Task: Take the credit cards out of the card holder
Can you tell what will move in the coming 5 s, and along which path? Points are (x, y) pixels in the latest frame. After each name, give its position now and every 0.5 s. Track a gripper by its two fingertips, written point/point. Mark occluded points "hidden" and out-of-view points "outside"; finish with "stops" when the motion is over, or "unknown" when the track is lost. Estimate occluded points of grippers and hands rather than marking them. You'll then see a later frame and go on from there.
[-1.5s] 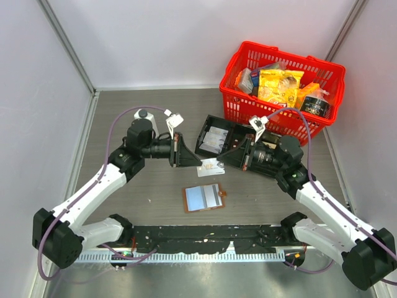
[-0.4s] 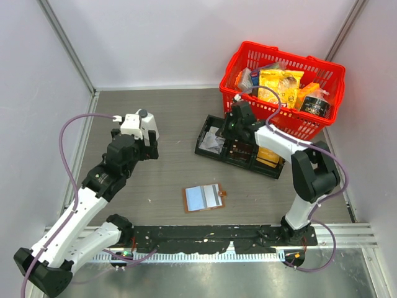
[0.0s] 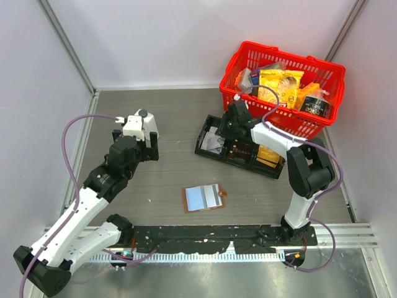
robot's left gripper: (134, 141)/(157, 143) (143, 143)/(165, 147) (173, 166)/(189, 168) (192, 185)/(200, 185) (193, 195)/(200, 195) stops
robot's right gripper: (216, 134)/(221, 136) (215, 138)/(224, 138) (203, 183)/(212, 182) (208, 190)/(217, 189) (214, 193)/(223, 192) (213, 191)/(222, 190) (211, 189)/(220, 187) (208, 191)/(216, 189) (212, 191)/(221, 190) (210, 191)/(219, 189) (209, 189)/(217, 188)

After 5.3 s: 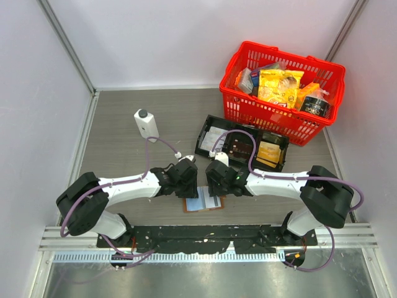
white credit card with grey stripe: (211, 197) (208, 196) (205, 196) hidden (192, 199) (192, 199) (193, 199) (193, 198) stops
robot's left gripper: (193, 196)/(198, 196) (193, 196)/(198, 196) (192, 196)/(196, 196) (182, 195)/(186, 194) (175, 188)/(179, 186) (180, 194)/(184, 193) (183, 195)/(185, 194) (184, 194)/(185, 194) (186, 193)/(186, 193) stops
robot's right gripper: (210, 192)/(219, 190) (207, 192)/(215, 190) (197, 191)/(205, 189) (190, 195)/(197, 192) (185, 201)/(192, 199) (196, 189)/(201, 189) (197, 193)/(200, 193) (196, 194)/(198, 194) (198, 193)/(199, 193) (201, 192)/(201, 192) (202, 189)/(204, 190)

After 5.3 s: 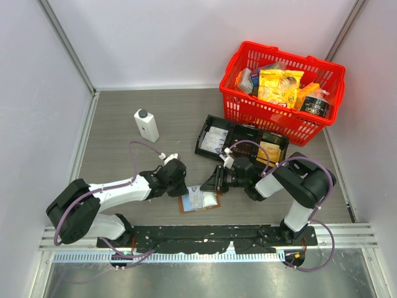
white credit card with grey stripe: (196, 197) (196, 197) (200, 197) (202, 197) (204, 198) (205, 198) (207, 198) (210, 196) (221, 189) (227, 169) (226, 157)
robot's left gripper: (188, 192)/(188, 192) (188, 192)/(188, 192) (188, 191)/(188, 191) (189, 189)/(192, 189) (197, 193)/(197, 193) (197, 192)/(197, 192) (197, 192)/(197, 192) (197, 193)/(197, 193) (197, 192)/(197, 192) (188, 178)/(201, 175) (206, 159)/(214, 157)
robot's right gripper: (200, 188)/(202, 189) (200, 190)/(201, 190) (204, 190)/(204, 190) (207, 190)/(207, 190) (207, 190)/(207, 190) (210, 190)/(210, 190) (212, 190)/(213, 190) (209, 189)/(210, 189) (224, 180)/(224, 180) (234, 159)/(234, 159) (235, 149)/(235, 149)

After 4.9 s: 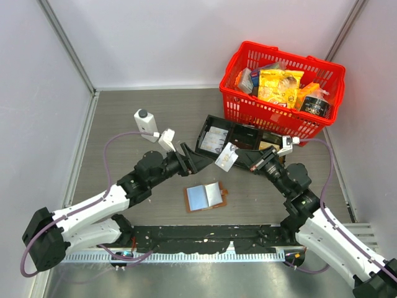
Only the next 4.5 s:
white credit card with grey stripe: (227, 156) (222, 158) (215, 158) (210, 159) (213, 152) (216, 146) (214, 143) stops
robot's left gripper: (202, 161)/(211, 159) (215, 157)/(217, 156) (210, 153)/(210, 153) (205, 161)/(205, 161) (203, 167)/(203, 168) (160, 139)/(181, 146) (124, 150)/(149, 149) (120, 148)/(144, 146) (110, 148)/(135, 142) (74, 164)/(97, 151)
robot's right gripper: (236, 150)/(236, 150) (231, 151)/(231, 151) (226, 152)/(230, 154) (217, 161)/(225, 151) (213, 167)/(213, 166) (221, 147)/(221, 147) (214, 137)/(214, 137) (212, 139)/(221, 141) (253, 121)/(272, 124) (328, 146)/(351, 156)

